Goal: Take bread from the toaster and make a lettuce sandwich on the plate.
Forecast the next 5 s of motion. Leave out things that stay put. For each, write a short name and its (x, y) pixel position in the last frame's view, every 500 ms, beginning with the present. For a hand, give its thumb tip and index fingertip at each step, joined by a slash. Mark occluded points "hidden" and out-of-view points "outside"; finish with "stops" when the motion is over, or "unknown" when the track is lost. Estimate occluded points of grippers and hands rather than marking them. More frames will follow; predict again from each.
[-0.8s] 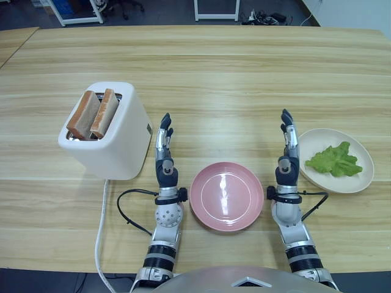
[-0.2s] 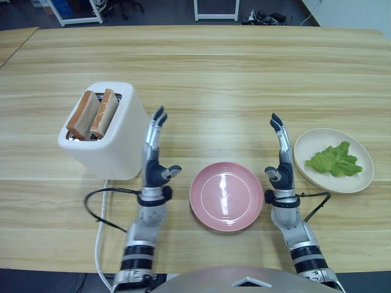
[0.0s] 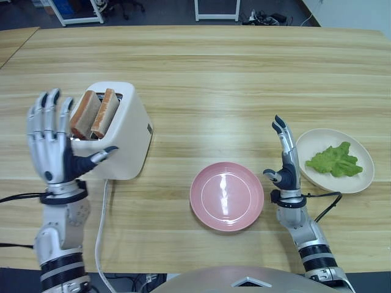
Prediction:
slice of bread: (87, 118) (87, 118) (79, 113) (64, 86) (86, 89) (222, 186) (221, 196) stops
green lettuce leaf: (334, 161) (334, 161) (334, 161) (334, 161) (334, 161) (334, 161) (334, 161) (342, 161) (265, 162) (247, 176) (230, 189)
cream plate: (334, 161) (334, 161) (334, 161) (334, 161) (334, 161) (334, 161) (334, 161) (349, 161) stops
left robot hand: (117, 148)/(71, 98) (86, 138)/(42, 107) (76, 118)/(63, 114) (46, 94)/(32, 91) (59, 93)/(47, 90) (208, 175)/(205, 163) (211, 191)/(208, 171) (207, 189)/(208, 146) (188, 174)/(183, 121) (160, 159)/(145, 116) (133, 145)/(108, 111)
right robot hand: (263, 173)/(276, 116) (260, 171)/(275, 117) (260, 171)/(275, 118) (260, 173)/(275, 121) (269, 170)/(287, 121) (307, 158)/(334, 120) (323, 169)/(350, 144) (347, 173)/(353, 162) (272, 169)/(273, 155) (258, 185)/(255, 160) (243, 201)/(236, 166)

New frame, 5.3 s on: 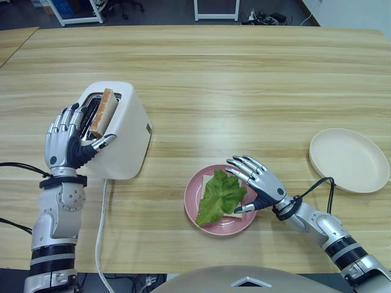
slice of bread: (221, 197) (221, 197) (221, 197) (221, 197) (221, 194) (219, 188) (219, 183) (220, 178) (221, 166) (224, 132) (224, 130)
slice of bread: (106, 117) (140, 127) (174, 137) (205, 164) (220, 193) (220, 186) (221, 179) (224, 173) (228, 163) (229, 129) (230, 126)
green lettuce leaf: (220, 197) (220, 197) (220, 197) (220, 197) (220, 194) (219, 188) (220, 182) (222, 177) (224, 166) (225, 131) (225, 129)
pink plate: (221, 200) (221, 200) (221, 200) (221, 200) (220, 197) (218, 189) (220, 183) (222, 178) (224, 167) (224, 133) (224, 131)
left robot hand: (116, 136)/(86, 108) (139, 135)/(118, 115) (161, 135)/(149, 122) (188, 152)/(184, 144) (209, 177)/(206, 169) (210, 171)/(207, 163) (197, 170)/(187, 131) (198, 189)/(191, 151) (210, 205)/(214, 195) (206, 167)/(207, 150) (175, 176)/(173, 125)
right robot hand: (235, 211)/(225, 169) (236, 204)/(232, 159) (238, 196)/(238, 148) (239, 199)/(238, 147) (238, 215)/(227, 163) (237, 230)/(217, 188) (233, 226)/(215, 187) (238, 223)/(227, 196) (243, 212)/(238, 201) (235, 167)/(233, 148) (274, 176)/(265, 122)

